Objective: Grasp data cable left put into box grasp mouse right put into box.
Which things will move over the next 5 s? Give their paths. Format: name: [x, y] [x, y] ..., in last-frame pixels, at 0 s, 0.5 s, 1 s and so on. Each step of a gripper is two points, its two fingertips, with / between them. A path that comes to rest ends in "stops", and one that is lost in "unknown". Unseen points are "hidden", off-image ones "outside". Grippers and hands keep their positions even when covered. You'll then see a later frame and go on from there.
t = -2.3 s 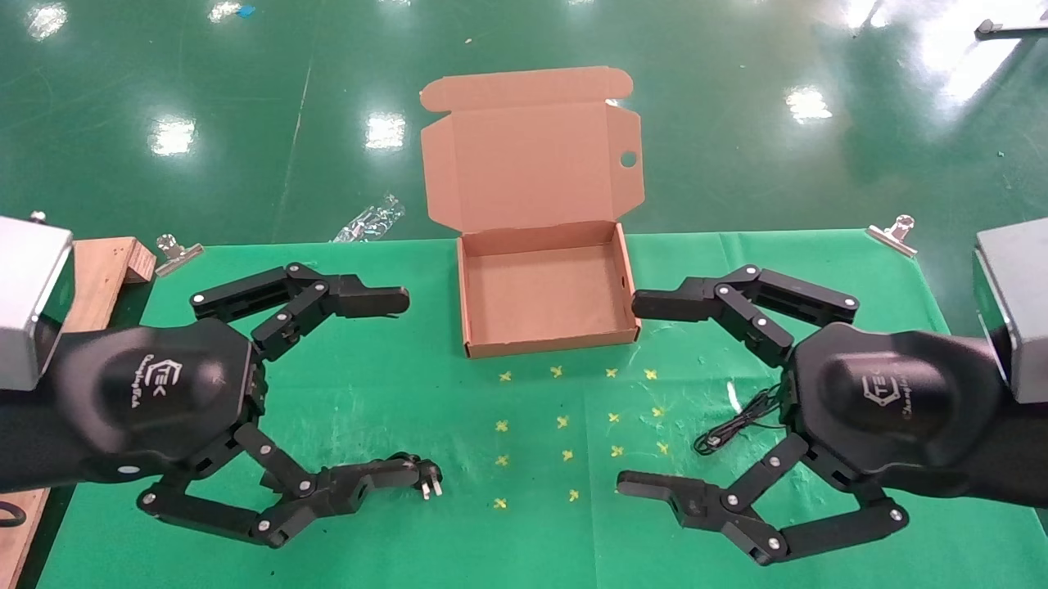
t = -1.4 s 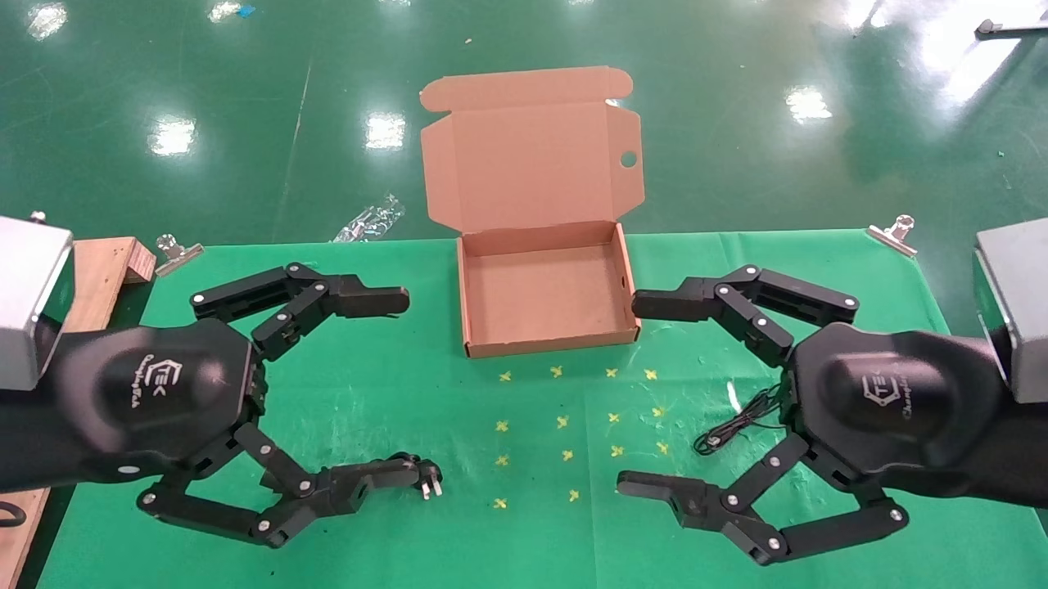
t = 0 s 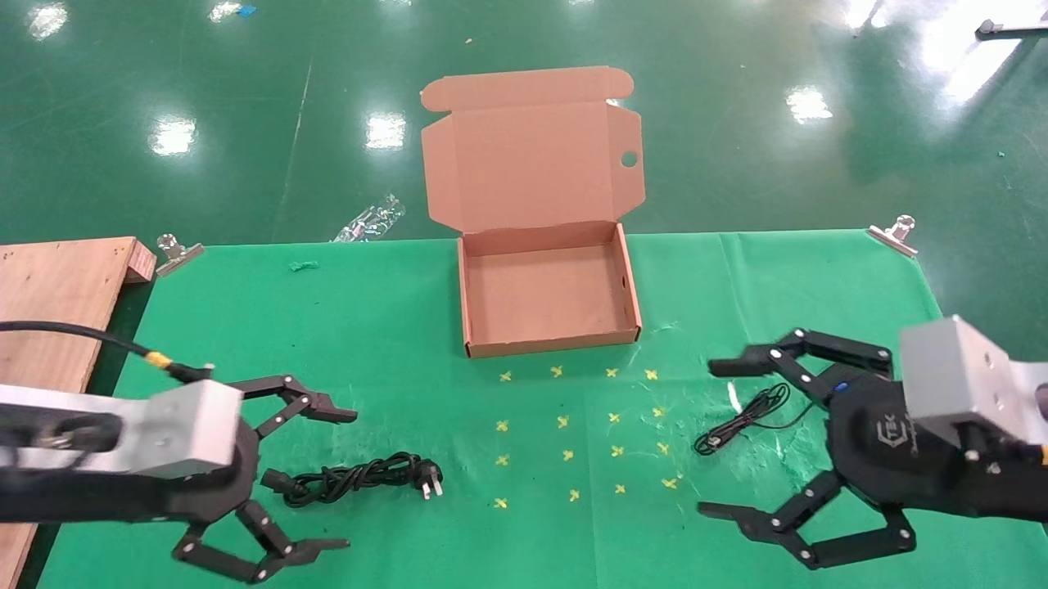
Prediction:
black bundled power cable: [354, 479] [354, 479] [354, 479] [354, 479] [354, 479] [354, 479] [354, 479] [354, 479] [359, 468] [369, 412] [380, 357]
robot's left gripper: [343, 534]/[354, 438] [361, 522]/[370, 447] [360, 500]/[366, 432] [358, 496]/[364, 430] [354, 497]/[362, 431] [354, 497]/[362, 431] [354, 497]/[361, 431] [356, 495]/[362, 434] [361, 485]/[365, 444] [364, 473]/[365, 455] [363, 446]/[364, 432]
robot's right gripper: [721, 486]/[729, 381] [740, 504]/[753, 412] [754, 504]/[770, 414] [757, 511]/[771, 422] [776, 529]/[784, 449] [763, 455]/[766, 389] [751, 437]/[759, 377] [750, 434]/[757, 378] [747, 429]/[752, 388] [746, 417]/[748, 400] [752, 398]/[753, 392]

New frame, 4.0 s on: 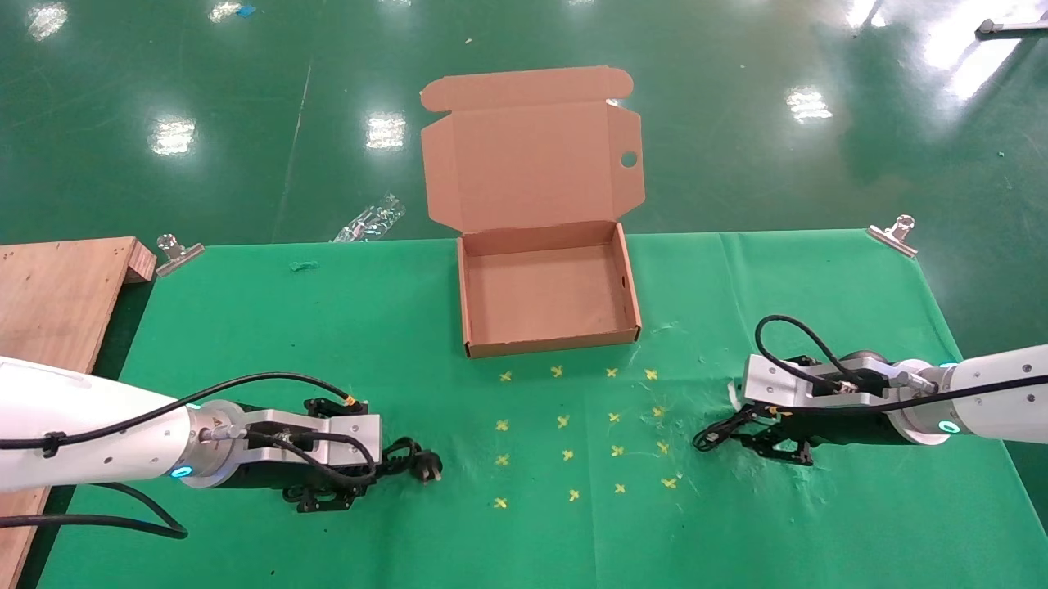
black bundled power cable: [359, 468] [369, 412] [380, 357] [402, 311] [470, 306] [538, 300] [553, 300] stops
black wired mouse: [850, 380] [850, 370] [850, 361] [843, 346] [809, 310] [775, 274] [666, 250] [547, 247] [506, 302] [525, 320] [527, 322]
robot's left gripper: [361, 485]/[365, 444] [364, 473]/[365, 455] [363, 446]/[364, 432] [446, 320]/[445, 307] [543, 289]/[543, 277] [544, 292]/[544, 276] [432, 211]/[423, 180] [344, 189]/[321, 137] stops
robot's right gripper: [747, 429]/[752, 388] [746, 417]/[748, 400] [752, 398]/[753, 392] [798, 281]/[800, 276] [833, 209]/[835, 203] [823, 174]/[825, 168] [730, 134]/[731, 128] [570, 153]/[570, 147] [562, 231]/[563, 225] [589, 251]/[590, 246] [588, 260]/[590, 248]

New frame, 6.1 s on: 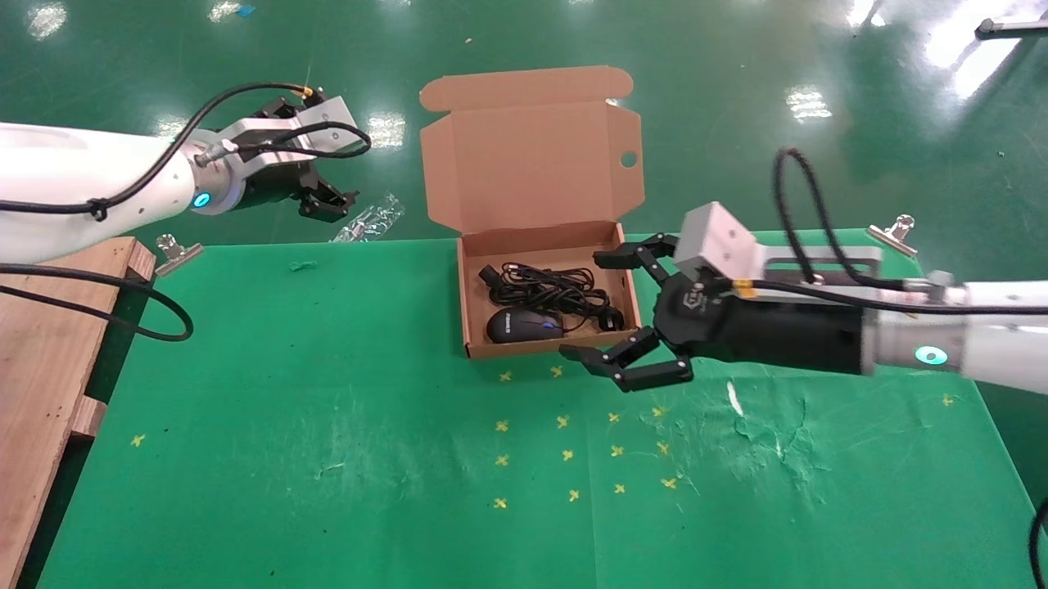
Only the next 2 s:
robot's left gripper: [349, 209]/[321, 151] [386, 284]/[356, 232] [426, 337]/[397, 282] [443, 378]/[420, 302] [405, 453]/[400, 323]
robot's right gripper: [581, 333]/[604, 268] [605, 373]/[628, 282] [650, 443]/[660, 313] [656, 452]/[664, 317] [656, 452]/[664, 317]

